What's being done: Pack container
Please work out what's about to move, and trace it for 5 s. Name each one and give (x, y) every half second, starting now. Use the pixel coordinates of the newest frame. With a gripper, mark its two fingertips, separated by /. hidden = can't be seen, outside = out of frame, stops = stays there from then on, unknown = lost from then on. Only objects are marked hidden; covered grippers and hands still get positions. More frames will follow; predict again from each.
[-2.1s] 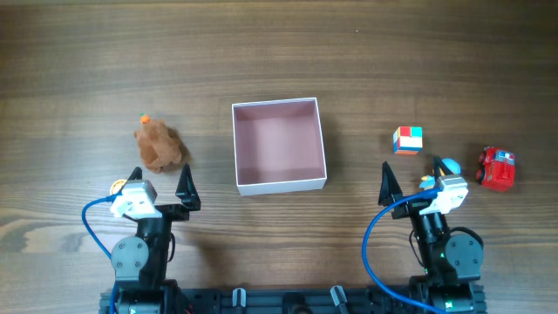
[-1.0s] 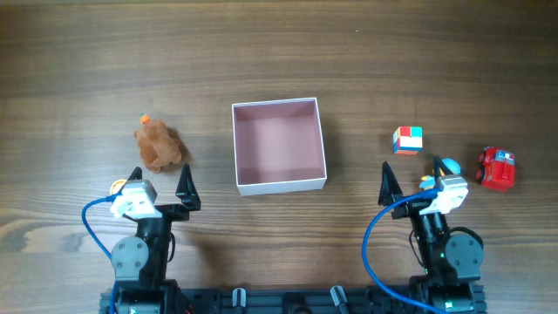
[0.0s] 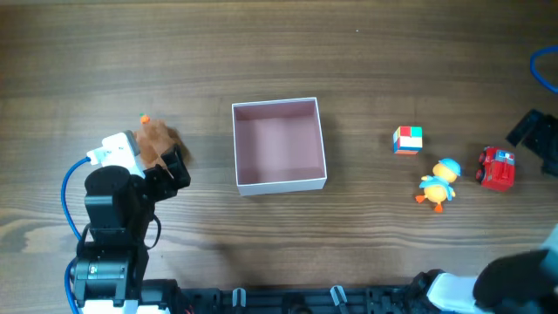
red toy truck: (496, 168) (496, 168) (496, 168) (492, 167) (468, 125) (352, 107) (299, 128) (300, 132) (300, 134) (303, 131) (303, 130)
robot's right gripper: (513, 138)/(556, 170) (485, 151)/(525, 175) (481, 155)/(518, 176) (484, 163)/(502, 173) (474, 149)/(490, 159) (305, 101)/(324, 99) (296, 124)/(314, 124) (292, 125)/(316, 123) (273, 141)/(273, 141) (292, 145)/(292, 145) (279, 121)/(287, 117)

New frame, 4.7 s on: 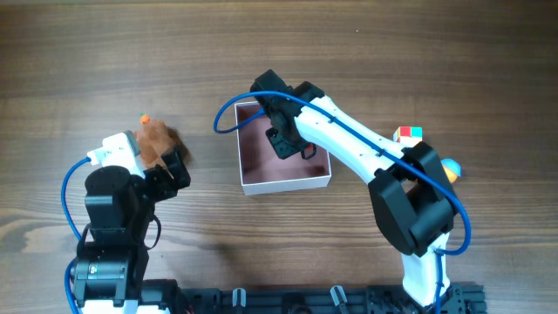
multicoloured puzzle cube: (407, 140) (407, 140) (407, 140) (409, 141) (394, 126) hidden hidden hidden (274, 133) hidden hidden
robot's right gripper: (293, 144)/(294, 144) (394, 71)/(447, 81) (401, 138)/(442, 151) (398, 142)/(423, 146) (401, 144)/(420, 147) (279, 122)/(300, 117) (264, 132)/(283, 129) (270, 130)/(271, 130) (260, 130)/(260, 130) (258, 136)/(258, 136) (269, 140)/(270, 140)

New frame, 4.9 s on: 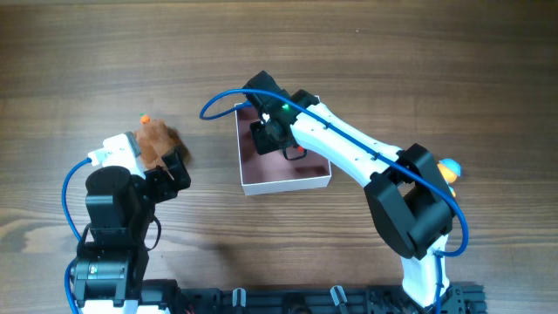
toy duck with blue hat: (439, 184) (439, 184) (439, 184) (438, 184) (435, 184) (383, 165) (307, 136) (264, 129) (260, 138) stops
robot's left gripper: (132, 163)/(176, 149) (132, 163)/(176, 149) (132, 163)/(176, 149) (132, 163)/(176, 149) (132, 165)/(177, 151) (132, 165)/(177, 151) (132, 166)/(176, 152) (132, 166)/(176, 152) (132, 166)/(176, 152) (107, 153)/(154, 131) (131, 154)/(170, 136)
robot's right gripper: (269, 140)/(269, 140) (264, 128)/(268, 127) (430, 91)/(476, 118) (423, 166)/(453, 197) (435, 177)/(439, 181) (436, 159)/(436, 159) (284, 101)/(285, 101) (263, 128)/(264, 128) (253, 130)/(272, 126) (447, 81)/(492, 103) (430, 109)/(470, 129)

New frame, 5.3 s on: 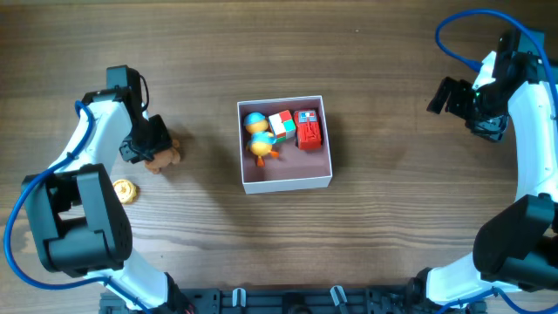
brown plush animal: (158, 146) (215, 135) (291, 145) (289, 161) stops
small round yellow toy: (123, 191) (123, 191) (123, 191) (123, 191) hidden hidden (123, 191) (123, 191) (126, 188) (134, 176) (188, 173)
robot's left gripper: (149, 155)/(164, 148) (189, 100)/(196, 100) (284, 154)/(288, 159) (271, 150)/(290, 173) (268, 130)/(294, 157) (78, 169)/(119, 132) (104, 202)/(133, 169) (109, 201)/(138, 171) (117, 196)/(136, 176) (126, 191)/(136, 183) (237, 135)/(252, 134)

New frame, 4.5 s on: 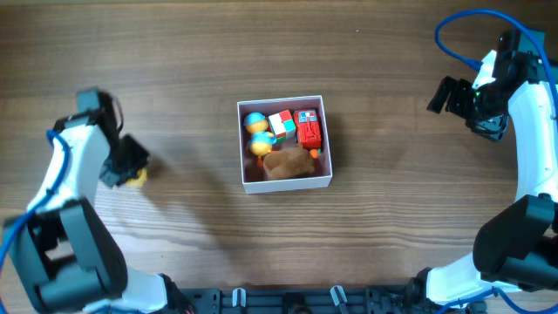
small round yellow toy: (134, 175) (191, 173) (248, 171) (257, 171) stops
robot's left gripper: (127, 183)/(137, 175) (240, 137)/(255, 137) (259, 158)/(274, 160) (246, 158)/(276, 162) (142, 101)/(191, 82) (103, 134)/(151, 108) (128, 182)/(179, 171) (91, 165)/(154, 161) (86, 185)/(152, 183) (99, 178)/(158, 172) (102, 176)/(158, 169)
robot's right gripper: (430, 108)/(470, 128) (429, 108)/(470, 128) (429, 108)/(470, 128) (429, 108)/(470, 127) (388, 63)/(435, 66) (426, 74)/(487, 73) (421, 169)/(469, 183) stops

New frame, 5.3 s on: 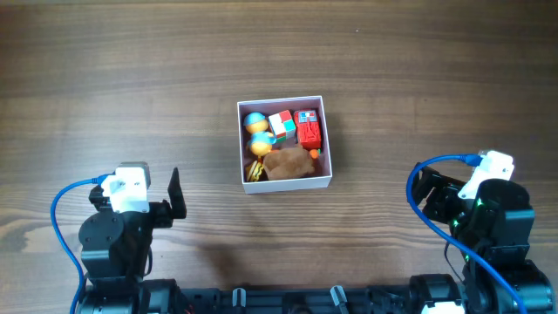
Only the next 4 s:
robot's left gripper: (122, 170)/(175, 170) (129, 189)/(180, 190) (134, 203)/(183, 204) (134, 203)/(183, 204) (134, 203)/(183, 204) (134, 203)/(183, 204) (145, 161)/(196, 170) (158, 162)/(205, 172) (154, 163)/(201, 171)
robot's right gripper: (418, 166)/(466, 181) (421, 165)/(470, 181) (423, 166)/(472, 182) (422, 155)/(470, 158) (395, 160)/(439, 159) stops

